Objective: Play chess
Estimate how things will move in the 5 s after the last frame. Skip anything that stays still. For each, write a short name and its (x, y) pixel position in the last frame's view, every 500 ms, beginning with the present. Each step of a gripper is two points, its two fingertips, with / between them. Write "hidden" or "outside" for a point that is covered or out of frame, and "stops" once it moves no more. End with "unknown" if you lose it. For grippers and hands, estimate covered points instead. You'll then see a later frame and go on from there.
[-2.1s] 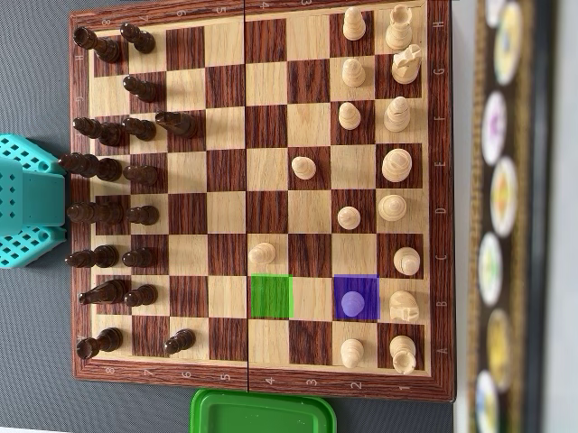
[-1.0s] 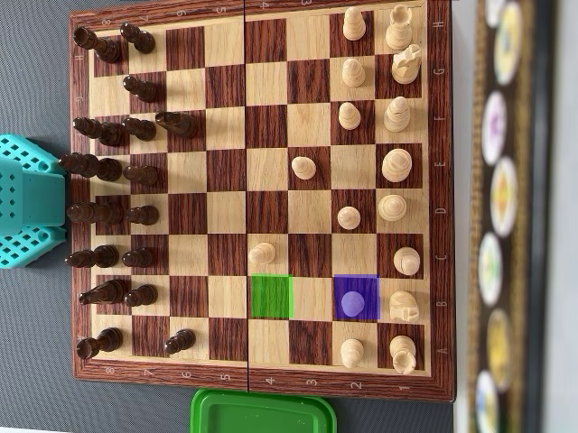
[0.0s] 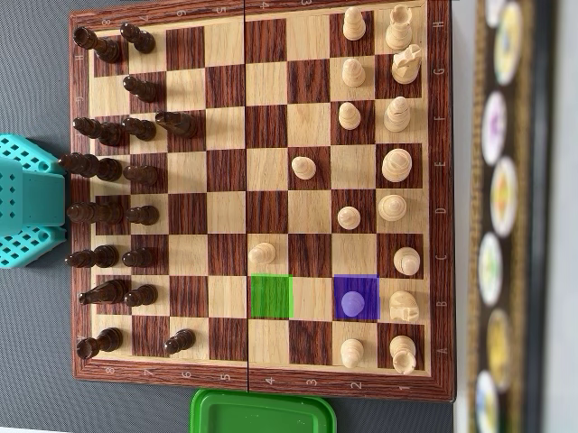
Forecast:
gripper: outside outside outside outside outside outside (138, 228)/(135, 248) (257, 274)/(255, 287) (273, 289)/(272, 302) (340, 300)/(339, 312) (369, 304)/(368, 315)

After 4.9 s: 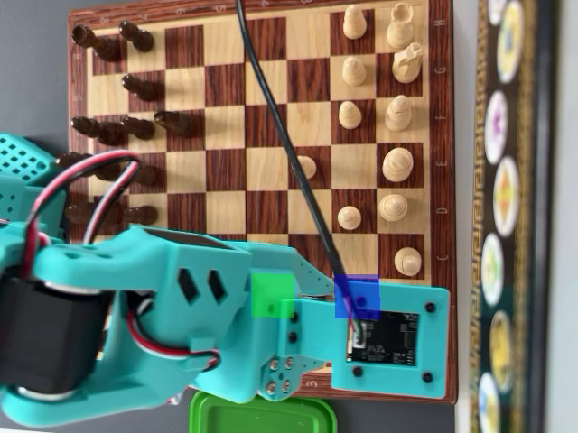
gripper: (364, 303)/(362, 315) (365, 297)/(364, 308) (371, 297)/(370, 308) (378, 297)/(377, 307) (384, 294)/(383, 305) (378, 292)/(377, 302) (375, 291)/(374, 301) (375, 291)/(374, 301) (384, 296)/(383, 307) (383, 299)/(383, 299) (383, 299)/(383, 299)

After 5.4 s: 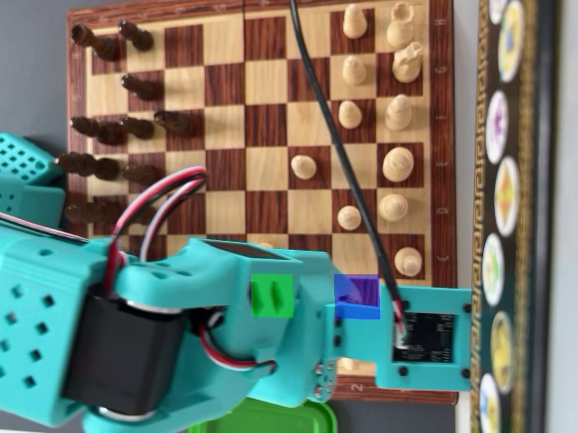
white pawn: hidden (319, 302) (281, 302) (260, 301) stops
gripper: (379, 301)/(379, 301) (340, 296)/(340, 296) (303, 297)/(303, 297) (276, 296)/(276, 296) (279, 296)/(279, 296) (276, 294)/(276, 294) (286, 298)/(286, 298) (283, 295)/(283, 295) (283, 295)/(283, 296) (283, 294)/(282, 303) (285, 296)/(284, 305)

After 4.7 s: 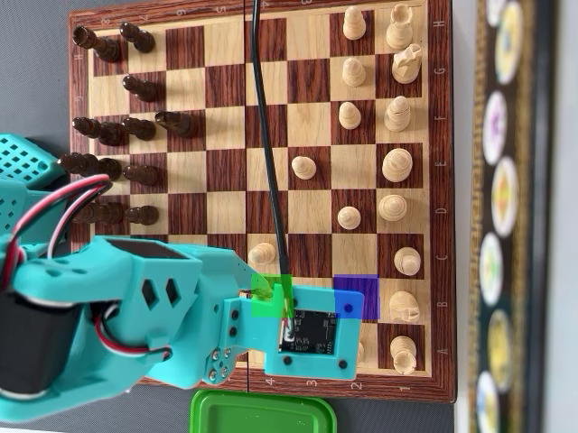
gripper: (283, 294)/(281, 304) (286, 297)/(284, 307) (287, 313)/(285, 324) (225, 312)/(222, 326) (215, 230)/(213, 246) (91, 184)/(90, 207) outside outside outside outside outside

